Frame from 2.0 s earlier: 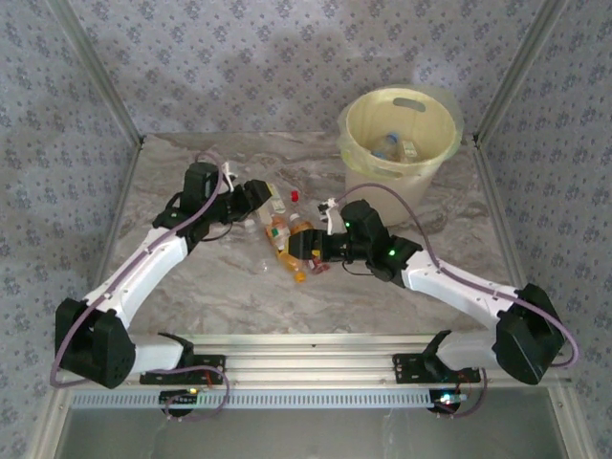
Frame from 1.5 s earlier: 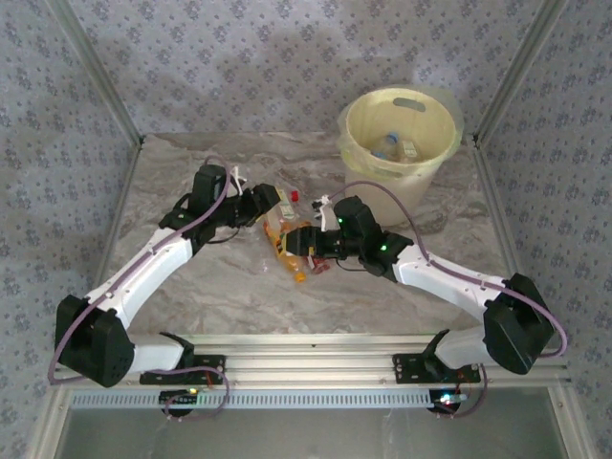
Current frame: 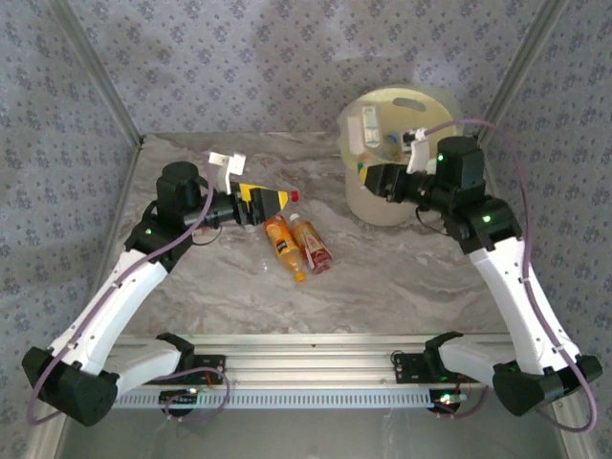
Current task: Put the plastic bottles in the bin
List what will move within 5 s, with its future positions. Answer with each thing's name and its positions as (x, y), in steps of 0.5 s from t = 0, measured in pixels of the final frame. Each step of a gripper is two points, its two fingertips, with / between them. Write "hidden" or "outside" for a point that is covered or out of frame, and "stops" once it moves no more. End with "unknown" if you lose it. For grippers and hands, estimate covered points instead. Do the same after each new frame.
clear bottle with white label: (365, 136) (391, 118) (392, 125) (388, 144) (391, 152) stops
clear unlabelled bottle with white cap: (258, 248) (258, 248) (258, 248) (258, 248) (258, 248) (258, 248) (258, 248) (255, 248) (255, 247) (266, 240) (285, 233)
robot's left gripper: (267, 191)/(286, 196) (266, 201)/(285, 211) (263, 203)/(284, 214) (254, 208)/(279, 215) (236, 221)/(267, 216) (233, 237)/(262, 225) (240, 243)/(266, 232) (244, 244)/(266, 235) (247, 244)/(264, 236) (253, 226)/(267, 218) (271, 224)/(282, 215)
robot's right gripper: (364, 173)/(373, 174) (394, 147)/(406, 147) (396, 146)/(407, 147) (390, 142)/(413, 143) (377, 170)/(401, 169) (326, 244)/(347, 237) (309, 253)/(331, 243) (309, 253)/(331, 243) (309, 252)/(332, 243) (298, 250)/(321, 248) (284, 243)/(307, 246)

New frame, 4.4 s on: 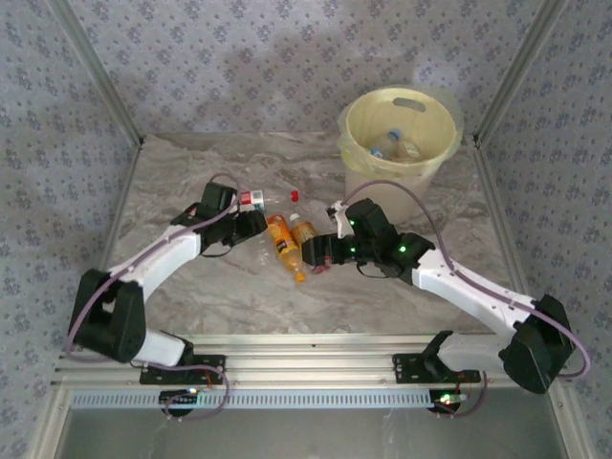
clear unlabelled bottle with white cap: (261, 242) (284, 234) (289, 229) (292, 228) (326, 205) (374, 159) (401, 137) (408, 140) (413, 141) stops
robot's left gripper: (249, 233)/(263, 226) (270, 227)/(281, 218) (278, 223)/(287, 212) (281, 223)/(291, 210) (275, 212)/(289, 193) (269, 206)/(289, 204) (263, 212)/(286, 215) (258, 216)/(283, 218) (251, 222)/(279, 220) (252, 237)/(281, 226) (261, 241)/(285, 228)
robot's right gripper: (302, 251)/(326, 247) (285, 244)/(309, 246) (280, 242)/(302, 245) (284, 243)/(298, 245) (314, 239)/(330, 238) (369, 184)/(390, 181) (395, 146)/(416, 146) (393, 141)/(417, 143) (395, 140)/(426, 141) (366, 189)/(394, 185) (325, 248)/(351, 240)

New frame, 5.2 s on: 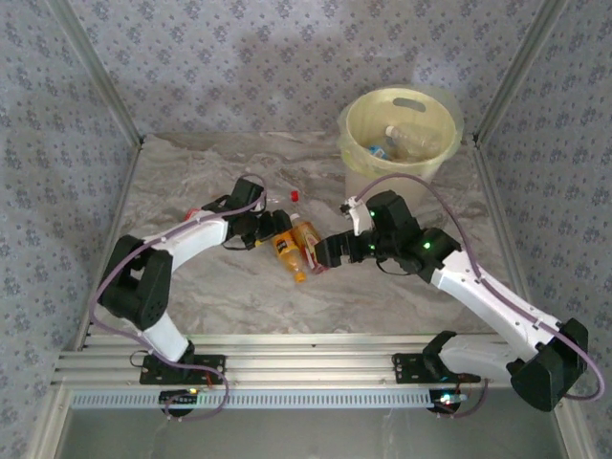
orange drink bottle: (285, 247) (287, 243) (289, 238) (292, 234) (297, 231) (321, 216) (366, 177) (394, 131) (398, 113) (375, 141) (375, 141)
robot's left gripper: (265, 239)/(287, 228) (269, 242)/(288, 232) (273, 232)/(287, 224) (278, 228)/(289, 217) (282, 227)/(293, 215) (278, 213)/(293, 195) (272, 204)/(291, 211) (276, 201)/(294, 219) (282, 211)/(302, 229) (280, 217)/(306, 229) (278, 226)/(308, 225)
robot's right gripper: (316, 251)/(342, 242) (313, 252)/(341, 242) (305, 257)/(333, 249) (288, 252)/(314, 250) (288, 251)/(305, 250) (319, 239)/(334, 238) (367, 201)/(385, 199) (388, 156)/(409, 154) (390, 136)/(411, 136) (382, 138)/(410, 138) (383, 160)/(413, 157)

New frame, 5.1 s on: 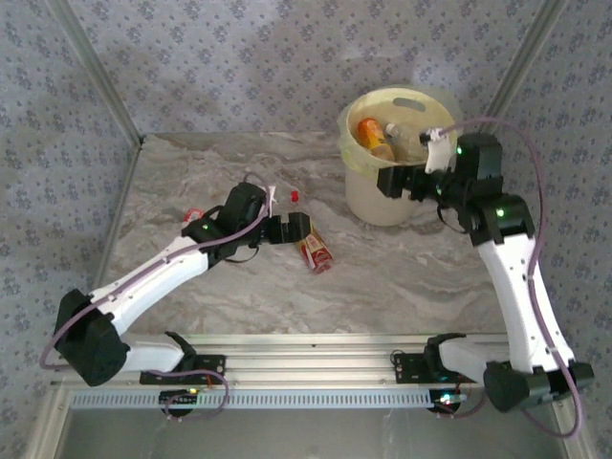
tea bottle with red and gold label: (311, 244) (311, 244) (311, 244) (310, 245) (309, 246) (299, 240) (287, 232) (284, 230) (285, 231) (301, 222) (347, 191)
robot's left gripper: (278, 228)/(307, 224) (281, 236)/(309, 224) (288, 241)/(314, 227) (293, 241)/(316, 229) (299, 237)/(314, 228) (290, 228)/(303, 220) (275, 216)/(287, 213) (274, 216)/(286, 212) (278, 219)/(288, 213) (276, 212)/(292, 202) (271, 198)/(287, 207)
robot's right gripper: (379, 172)/(409, 169) (348, 244)/(373, 239) (336, 253)/(363, 246) (333, 256)/(360, 250) (333, 257)/(361, 250) (335, 254)/(363, 249) (322, 250)/(346, 247) (294, 250)/(315, 244) (283, 246)/(299, 243) (292, 241)/(306, 238) (344, 212)/(360, 209)

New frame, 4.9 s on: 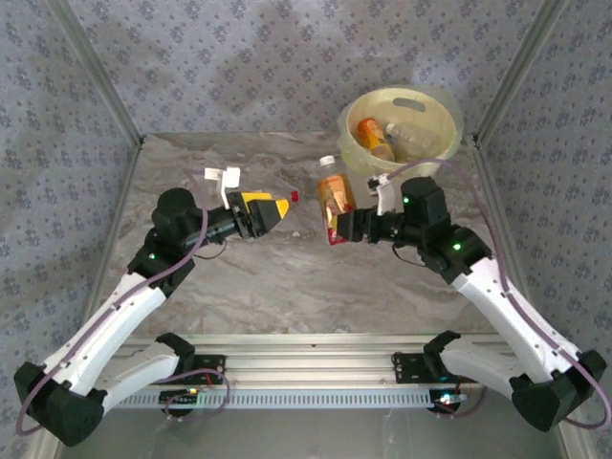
tea bottle with red and gold label: (336, 202) (391, 146) (401, 120) (407, 120) (410, 143) stops
robot's left gripper: (272, 197)/(287, 202) (273, 202)/(288, 218) (270, 200)/(287, 217) (269, 202)/(287, 217) (266, 204)/(286, 219) (265, 206)/(286, 223) (264, 196)/(289, 219) (259, 182)/(287, 208) (254, 182)/(277, 201) (243, 190)/(266, 205) (241, 193)/(264, 209)
robot's right gripper: (334, 220)/(349, 217) (382, 168)/(404, 164) (396, 129)/(420, 126) (398, 133)/(420, 132) (396, 132)/(429, 132) (396, 149)/(431, 148) (390, 211)/(423, 208) (385, 235)/(416, 232) (380, 240)/(408, 236) stops

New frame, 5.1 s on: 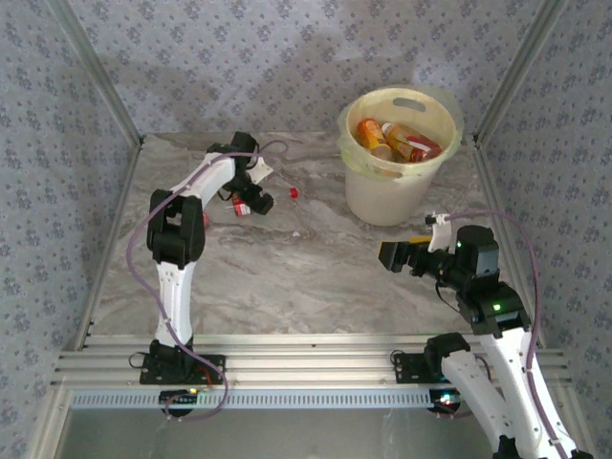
clear water bottle with red cap: (258, 200) (263, 209) (268, 208) (296, 194) (329, 202) (337, 204) (360, 185) (420, 129) (430, 105) (430, 95) (426, 99)
robot's left gripper: (241, 194)/(264, 209) (247, 216)/(267, 228) (253, 229)/(268, 236) (293, 222)/(306, 225) (329, 234)/(335, 241) (335, 240)/(340, 247) (325, 231)/(338, 245) (280, 212)/(305, 235) (268, 214)/(296, 237) (265, 216)/(293, 238) (261, 215)/(290, 236)
robot's right gripper: (380, 243)/(408, 241) (378, 245)/(406, 243) (376, 244)/(403, 243) (359, 229)/(378, 235) (330, 216)/(346, 218) (330, 204)/(339, 206) (354, 187)/(364, 188) (410, 122)/(429, 124) (424, 100)/(446, 97) (418, 92)/(438, 86) (417, 98)/(444, 88)

